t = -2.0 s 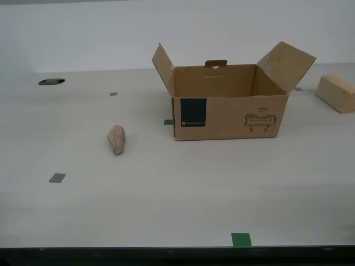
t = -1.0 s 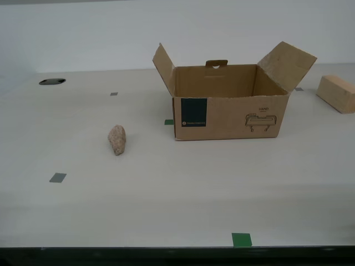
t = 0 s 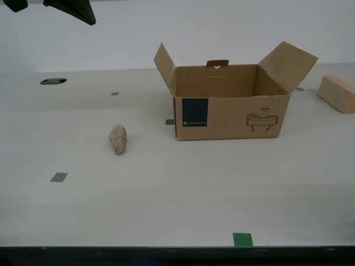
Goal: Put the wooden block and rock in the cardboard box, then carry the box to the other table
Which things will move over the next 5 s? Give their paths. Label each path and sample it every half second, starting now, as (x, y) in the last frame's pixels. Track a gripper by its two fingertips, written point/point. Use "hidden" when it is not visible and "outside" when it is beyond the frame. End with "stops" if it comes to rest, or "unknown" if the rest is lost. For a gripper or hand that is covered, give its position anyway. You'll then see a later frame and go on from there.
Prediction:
left gripper: (92, 24)/(95, 23) (93, 25)/(96, 23) (92, 25)/(95, 24) (86, 28)/(100, 23) (79, 32)/(106, 22) (75, 33)/(111, 20) (75, 33)/(112, 20) (75, 34)/(112, 20) (76, 34)/(112, 20) stops

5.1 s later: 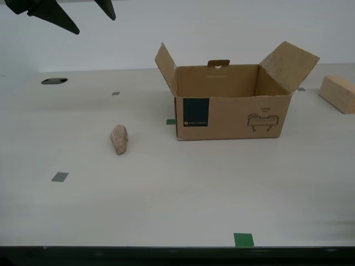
left gripper: (78, 34)/(114, 20) (71, 42)/(109, 27) (66, 47)/(105, 32) (65, 48)/(105, 33) (64, 48)/(104, 34) (62, 48)/(103, 35) (60, 49)/(101, 37) (56, 68)/(98, 58) (61, 85)/(101, 75) (73, 110)/(111, 105) (84, 113)/(120, 112)
right gripper: outside outside outside outside (350, 41)/(354, 42) (339, 55)/(354, 56) (323, 76)/(353, 77) (320, 81)/(350, 81) (320, 87)/(350, 85) (318, 98)/(348, 96) (318, 98)/(348, 96)

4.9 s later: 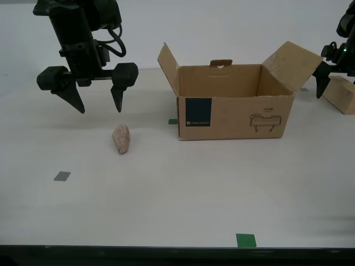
left gripper: (83, 112)/(119, 111) (93, 120)/(129, 119) (100, 136)/(136, 135) (106, 139)/(141, 138) (105, 143)/(141, 141) (106, 144)/(141, 142) (106, 144)/(141, 142) (106, 144)/(141, 142) (105, 143)/(140, 141) stops

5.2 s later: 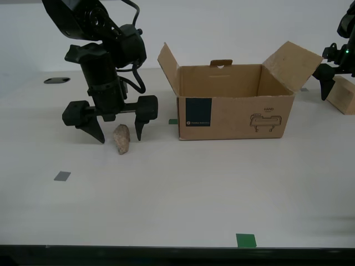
speckled brown rock: (121, 139) (121, 139) (120, 139) (120, 139) (122, 129) (118, 107) (114, 82) (120, 32) hidden hidden hidden
wooden block: (342, 95) (342, 95) (341, 96) (340, 96) (343, 83) (348, 65) (354, 47) (348, 33) (334, 12) hidden hidden
left gripper: (103, 143)/(139, 140) (105, 143)/(137, 141) (111, 142)/(131, 141) (115, 141)/(129, 141) (117, 132)/(131, 132) (113, 109)/(128, 108) (108, 83)/(124, 82) (113, 32)/(131, 32) outside outside outside
right gripper: (323, 100)/(348, 93) (326, 101)/(348, 94) (329, 105)/(349, 98) (330, 106)/(350, 99) (333, 93)/(353, 87) (339, 74)/(354, 69) (345, 54)/(354, 50) (339, 42)/(354, 37) (321, 21)/(344, 18) outside outside

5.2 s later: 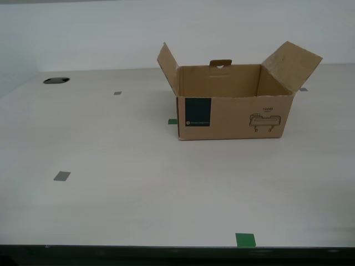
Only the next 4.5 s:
speckled brown rock: hidden hidden hidden hidden (205, 18) (206, 26) (207, 34) stops
wooden block: hidden hidden hidden hidden hidden (265, 8) (256, 21) (255, 26) stops
left gripper: outside outside outside outside (211, 22)/(209, 17) (212, 30)/(210, 25) (214, 37)/(211, 32) stops
right gripper: outside outside outside outside outside (240, 17)/(266, 13) (239, 28)/(265, 23) (239, 34)/(264, 29) stops

